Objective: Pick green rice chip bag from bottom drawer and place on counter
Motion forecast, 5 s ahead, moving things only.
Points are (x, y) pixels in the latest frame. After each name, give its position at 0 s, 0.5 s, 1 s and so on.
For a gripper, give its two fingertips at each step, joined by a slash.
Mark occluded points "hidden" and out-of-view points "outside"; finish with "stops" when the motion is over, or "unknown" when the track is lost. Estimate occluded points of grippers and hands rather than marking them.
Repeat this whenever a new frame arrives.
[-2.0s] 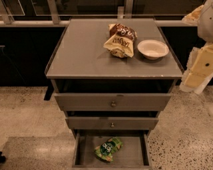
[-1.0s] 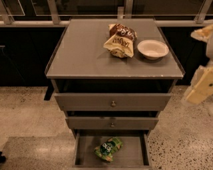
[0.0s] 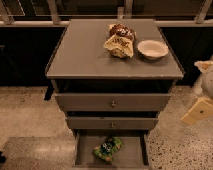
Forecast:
robot gripper: (181, 122)/(195, 64) (165, 145)/(187, 95) (147, 165)/(170, 125) (145, 167)/(169, 129) (140, 169)/(167, 136) (135, 169)/(158, 142) (133, 169)/(156, 145) (126, 168)/(149, 143) (120, 167)/(143, 143) (116, 165)/(139, 144) (111, 164)/(134, 145)

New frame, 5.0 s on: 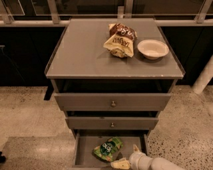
green rice chip bag: (108, 149) (108, 149) (108, 149) (108, 149) (108, 148) (108, 148) (108, 148) (107, 150) (104, 151) (108, 151) (111, 151)
robot gripper: (111, 164)/(134, 145) (107, 162)/(129, 144) (103, 161)/(123, 144) (100, 159)/(118, 143) (100, 158)/(117, 143) (99, 156)/(116, 143) (101, 155)/(114, 144) (102, 154)/(111, 146) (101, 155)/(110, 145) (105, 155)/(113, 146) (109, 154)/(116, 146)

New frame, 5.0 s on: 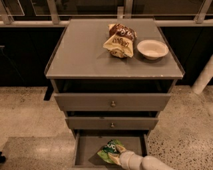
green rice chip bag: (111, 151) (111, 151) (111, 151) (111, 149) (108, 148) (106, 147) (104, 143) (107, 125) (105, 110) (101, 97) (96, 84)
robot gripper: (109, 154)/(116, 146) (109, 152)/(114, 146) (110, 151)/(113, 147) (107, 150)/(111, 147) (103, 152)/(106, 148) (100, 150)/(104, 147) (100, 147)/(103, 143) (102, 130)/(105, 127) (99, 116)/(102, 112) (92, 103)/(96, 99) (86, 90)/(90, 85)

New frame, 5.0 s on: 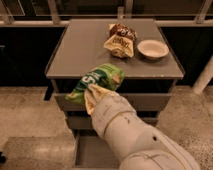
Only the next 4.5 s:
green rice chip bag: (96, 84) (107, 72) (112, 70) (114, 70) (115, 62) (110, 56) (97, 51) (94, 50) stops
brown chip bag: (121, 41) (121, 41) (121, 41) (121, 41) (121, 41) (120, 36) (118, 32) stops
robot gripper: (86, 90)/(90, 85) (101, 76)/(104, 72) (107, 73)/(111, 69) (110, 72)/(113, 68) (112, 62)/(115, 58) (107, 57)/(110, 53) (95, 55)/(97, 52) (91, 56)/(94, 52) (91, 56)/(94, 52) (85, 70)/(105, 42)

